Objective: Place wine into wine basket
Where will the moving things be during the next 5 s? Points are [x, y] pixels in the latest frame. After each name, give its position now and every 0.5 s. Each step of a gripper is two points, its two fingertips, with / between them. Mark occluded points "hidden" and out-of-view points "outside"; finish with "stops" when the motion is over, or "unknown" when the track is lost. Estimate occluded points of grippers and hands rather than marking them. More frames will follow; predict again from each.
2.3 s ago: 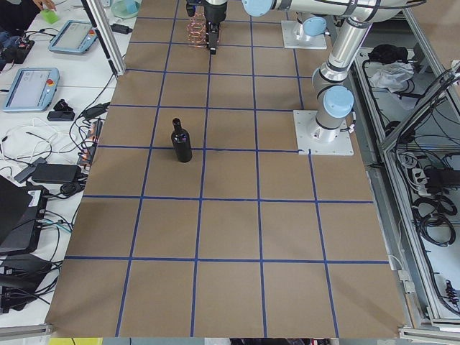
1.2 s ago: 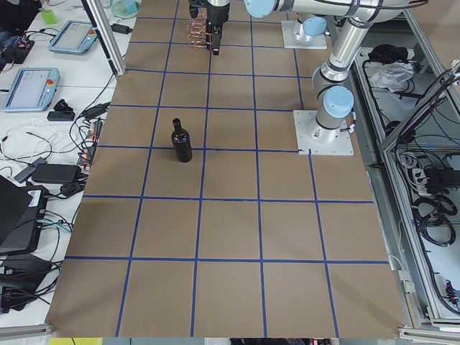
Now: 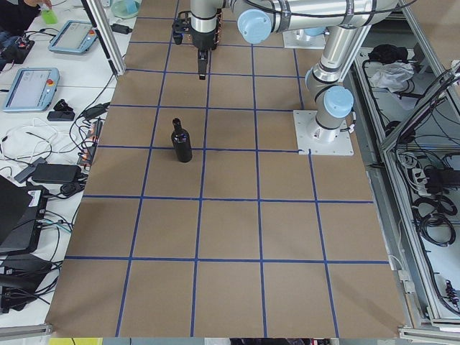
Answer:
dark wine bottle: [181, 142] [181, 142] [181, 142] [181, 142] [181, 142] [181, 142] [181, 142] [181, 142] [182, 141] [188, 123] [196, 97]
robot's left gripper: [203, 80]/[203, 63] [188, 106]/[191, 89] [172, 121]/[177, 103] [168, 134]/[174, 116] [171, 137]/[175, 121] [174, 135]/[178, 122] [175, 135]/[178, 124] [176, 134]/[179, 126] [178, 132]/[180, 126] [179, 126]/[180, 120] [185, 90]/[186, 84]

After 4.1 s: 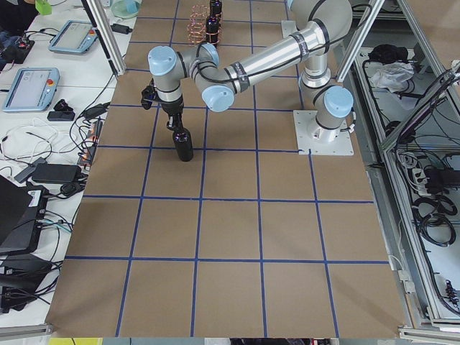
dark wine bottle: [183, 141] [190, 115] [198, 90] [211, 72] [229, 61] [236, 61] [239, 62] stops
robot's left gripper: [178, 132]/[180, 126] [180, 118]/[181, 112] [190, 80]/[190, 74] [211, 52]/[212, 48] [230, 45]/[231, 41] [236, 48]/[238, 43] [239, 50]/[240, 46] [239, 50]/[240, 46] [233, 44]/[237, 33] [218, 39]/[222, 27] [204, 58]/[204, 43]

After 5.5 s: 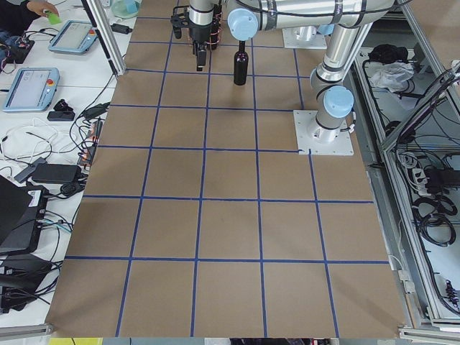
dark wine bottle: [241, 64] [241, 64] [241, 64] [241, 64] [241, 64] [241, 64] [240, 63] [239, 49] [241, 24] hidden hidden
robot's left gripper: [199, 71]/[196, 56] [199, 81]/[193, 65] [200, 89]/[194, 74] [201, 92]/[195, 77] [202, 93]/[196, 78] [202, 93]/[196, 79] [202, 93]/[196, 79] [202, 85]/[197, 71] [206, 66]/[204, 53] [215, 59]/[214, 46] [217, 59]/[216, 44]
robot's right gripper: [237, 18]/[238, 7] [238, 35]/[239, 23] [242, 45]/[243, 33] [243, 50]/[244, 38] [243, 51]/[244, 40] [243, 51]/[244, 44] [243, 49]/[243, 45] [243, 30]/[243, 26] outside outside outside

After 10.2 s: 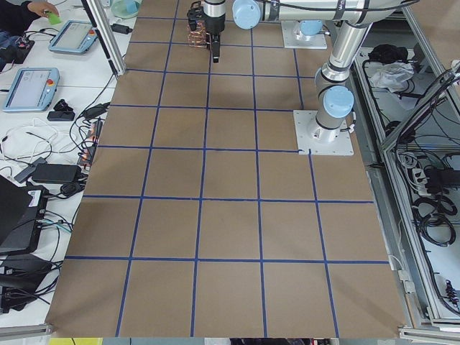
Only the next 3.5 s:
robot's right gripper: [213, 3]/outside [213, 3]/[215, 0] outside outside outside outside outside outside

